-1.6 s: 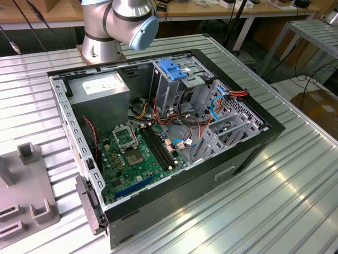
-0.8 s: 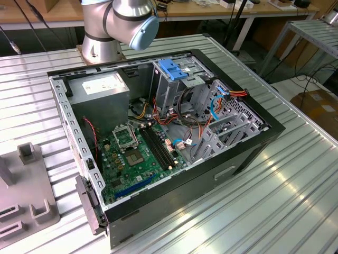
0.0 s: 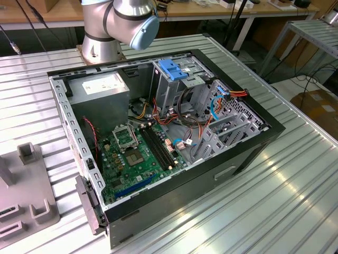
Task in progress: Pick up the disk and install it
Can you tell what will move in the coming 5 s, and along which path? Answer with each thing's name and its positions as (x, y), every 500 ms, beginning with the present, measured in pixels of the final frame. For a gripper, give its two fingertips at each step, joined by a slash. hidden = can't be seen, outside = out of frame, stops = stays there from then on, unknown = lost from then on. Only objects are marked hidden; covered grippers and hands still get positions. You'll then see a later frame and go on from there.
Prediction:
hard disk in blue caddy: hidden hidden hidden hidden hidden hidden hidden hidden (2, 84) (5, 72) (8, 60)

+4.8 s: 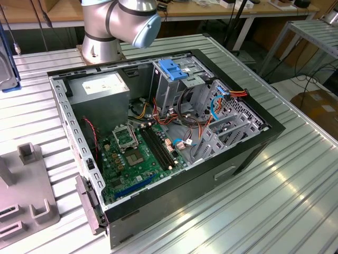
hard disk in blue caddy: (7, 63) (9, 55) (13, 49) (16, 46) (19, 44) (23, 43) (24, 43) (26, 43) (28, 43) (30, 43) (33, 44)
gripper: outside outside outside outside outside outside outside outside outside outside/(2, 28) (4, 18)/(7, 29)

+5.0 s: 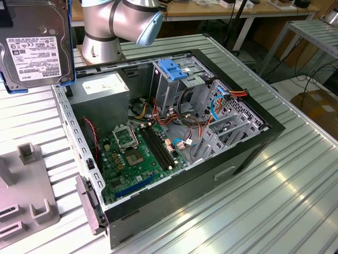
hard disk in blue caddy: (33, 44) (35, 45) (38, 46) (43, 46) (50, 47) (53, 48) (56, 48) (59, 49) (69, 50) (87, 50) (102, 49)
gripper: (4, 18)/(7, 29) (8, 19)/(11, 30) (12, 20)/(16, 31) (16, 21)/(20, 32) (25, 22)/(29, 32) (36, 22)/(41, 33) (37, 22)/(41, 33) (38, 23)/(43, 33) (45, 26)/(50, 36) (64, 26)/(69, 36) (84, 27)/(90, 36)

